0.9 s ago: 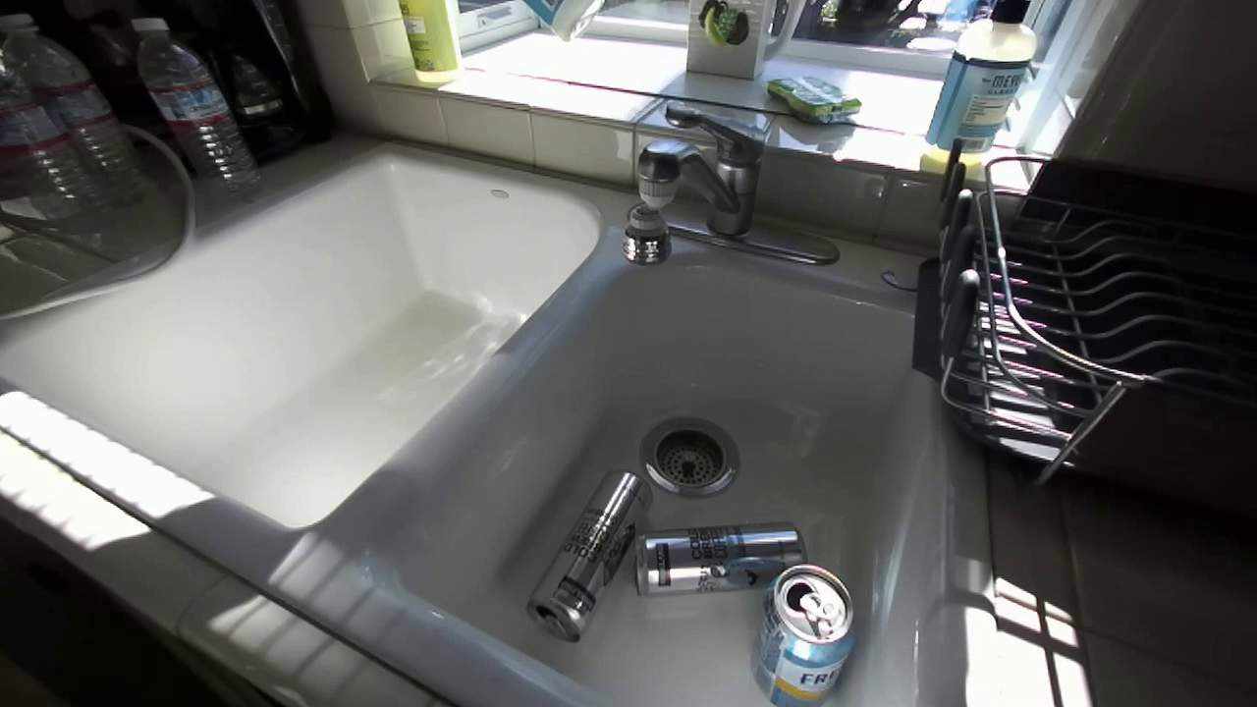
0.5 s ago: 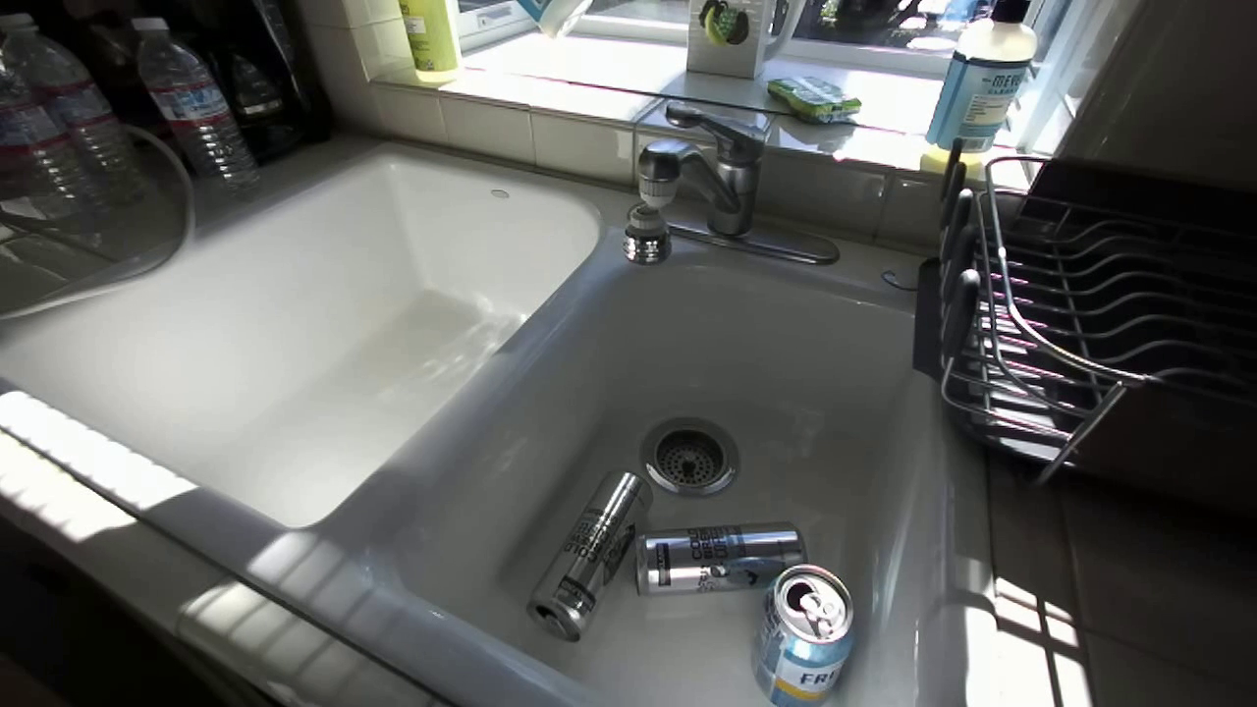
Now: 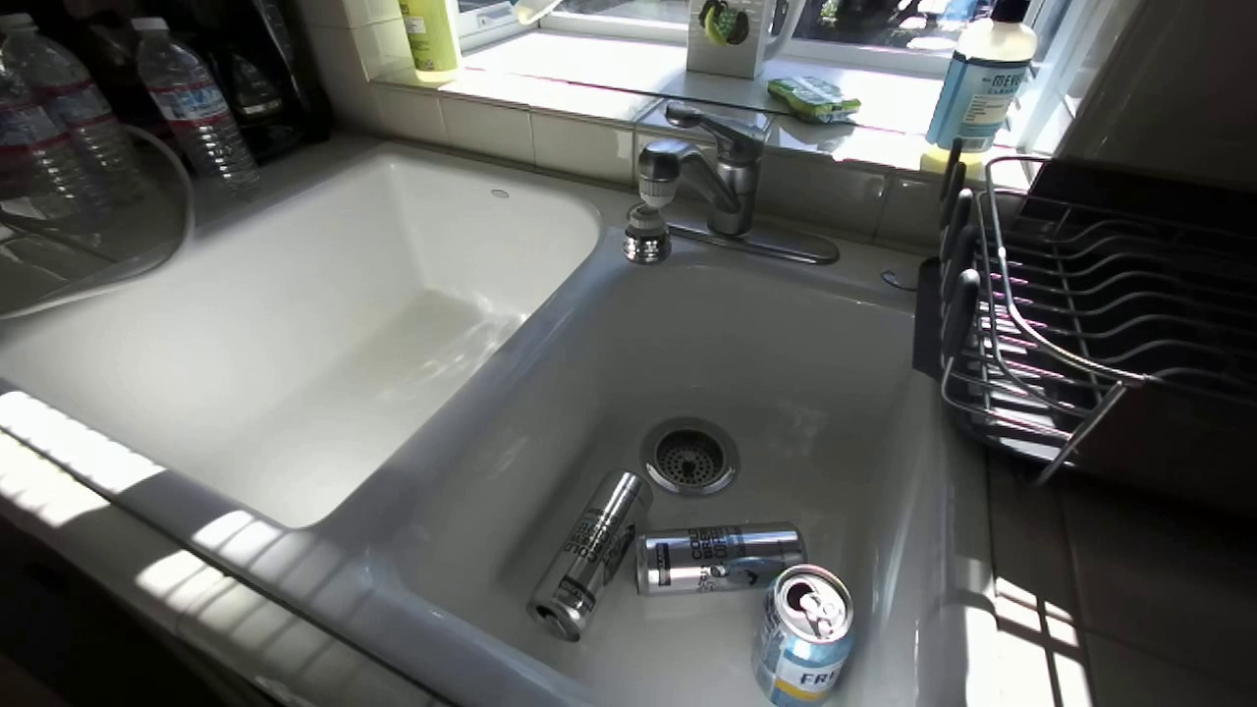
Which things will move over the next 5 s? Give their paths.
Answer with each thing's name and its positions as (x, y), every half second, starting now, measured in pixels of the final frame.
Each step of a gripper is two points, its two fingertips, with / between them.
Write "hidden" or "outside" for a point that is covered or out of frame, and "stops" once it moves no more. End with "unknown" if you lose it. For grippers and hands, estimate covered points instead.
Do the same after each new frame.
white soap bottle with teal label: (534, 0) (543, 0) (555, 6) (566, 13) (574, 26) (576, 42) (578, 48) (579, 49) (575, 51) (557, 65) (437, 246)
black robot gripper: outside outside outside (548, 20)/(597, 14) (549, 29)/(598, 25) (552, 43)/(601, 39) (554, 48)/(604, 44) (550, 48)/(610, 43) (536, 60)/(605, 51) (508, 87)/(574, 73) (447, 63)/(504, 46)

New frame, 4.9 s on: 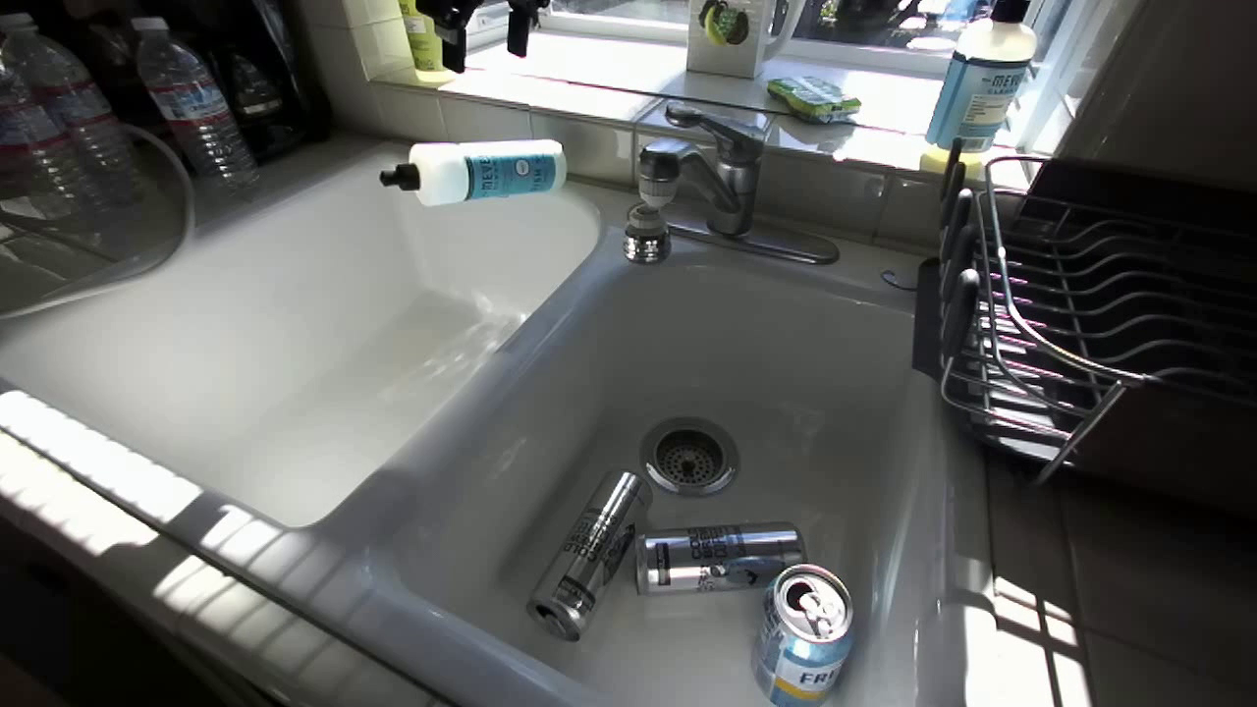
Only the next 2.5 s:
white soap bottle with teal label: (479, 171) (320, 452) (289, 513) (294, 510) stops
black robot gripper: (454, 71)/(517, 55) (429, 41)/(469, 21) (426, 12)/(460, 0) outside outside outside

